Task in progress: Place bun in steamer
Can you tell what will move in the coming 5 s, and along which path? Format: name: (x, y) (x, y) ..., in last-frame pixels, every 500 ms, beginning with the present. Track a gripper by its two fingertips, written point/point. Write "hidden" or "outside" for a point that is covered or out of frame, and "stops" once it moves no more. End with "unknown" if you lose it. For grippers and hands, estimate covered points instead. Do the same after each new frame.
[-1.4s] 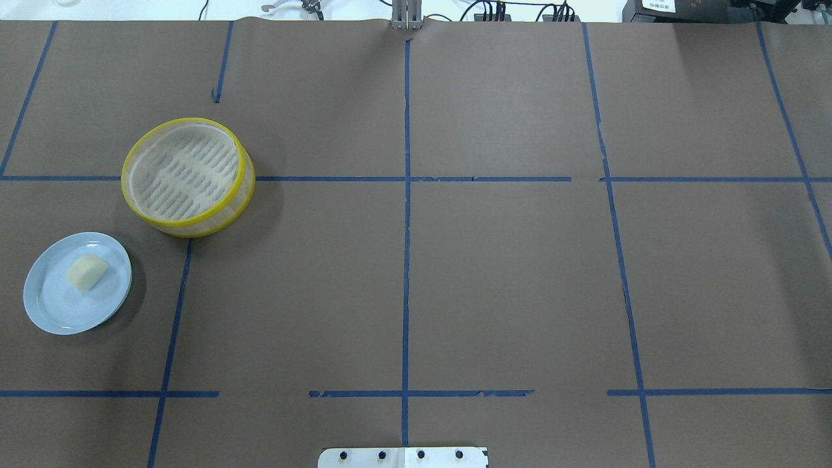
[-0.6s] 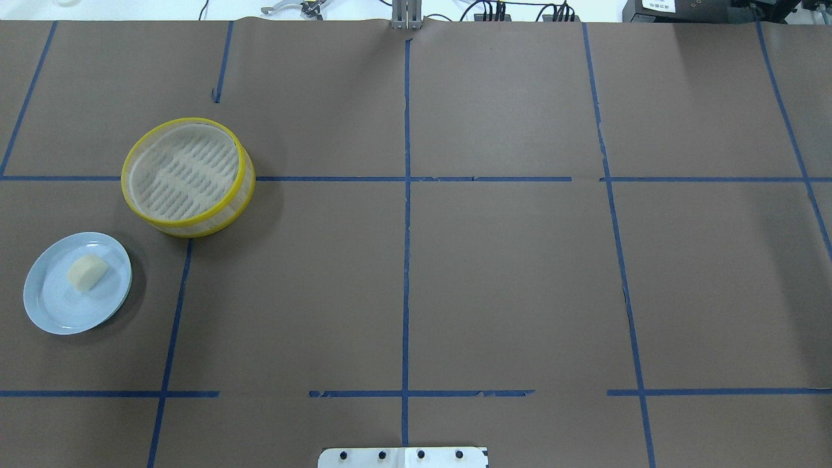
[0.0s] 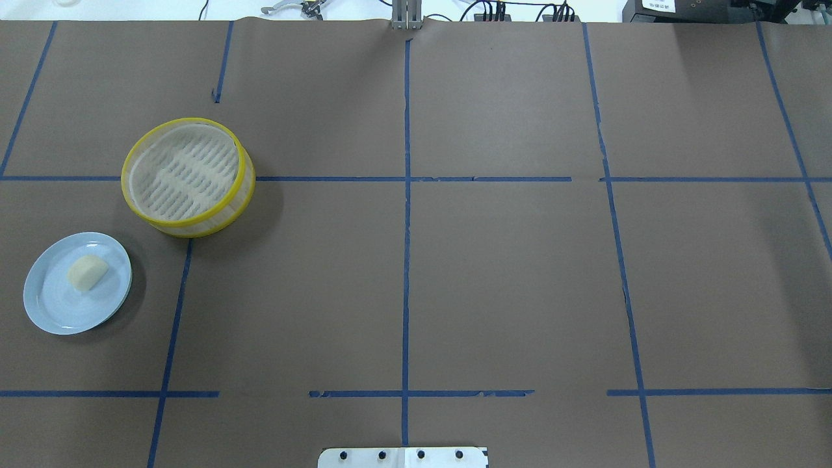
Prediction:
robot's left gripper: outside outside outside/(27, 226) (20, 265)/(72, 264) (49, 272)/(99, 273) (63, 267)/(111, 269) (63, 269)/(110, 271) (65, 271)/(110, 273) (79, 272)/(104, 274) (89, 272)/(97, 272) (83, 265)/(92, 267)

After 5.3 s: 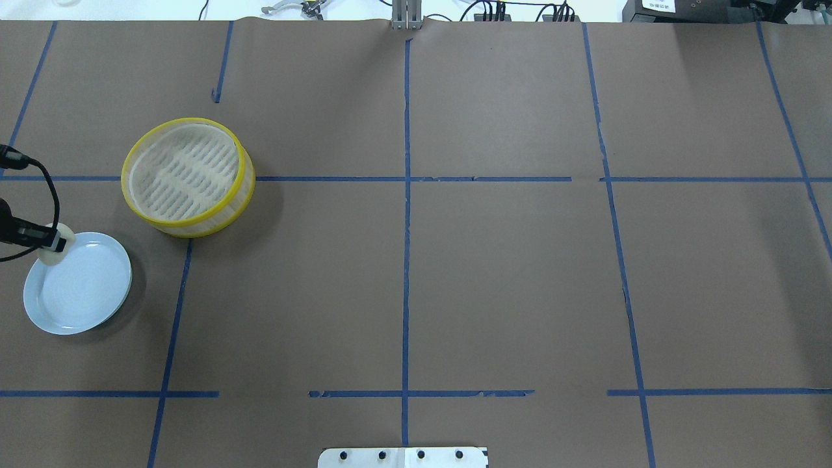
white bun: (56, 244) (70, 183) (112, 149) (154, 157) (174, 166) (182, 173) (185, 176) stops
robot's left gripper: (60, 246)/(69, 248) (62, 180)/(73, 182) (110, 146)/(120, 147) (154, 156)/(163, 157) (173, 166)/(181, 168) (180, 172)/(188, 174) (178, 174)/(195, 177) (163, 163)/(207, 172) (112, 142)/(162, 153) outside/(34, 141) outside

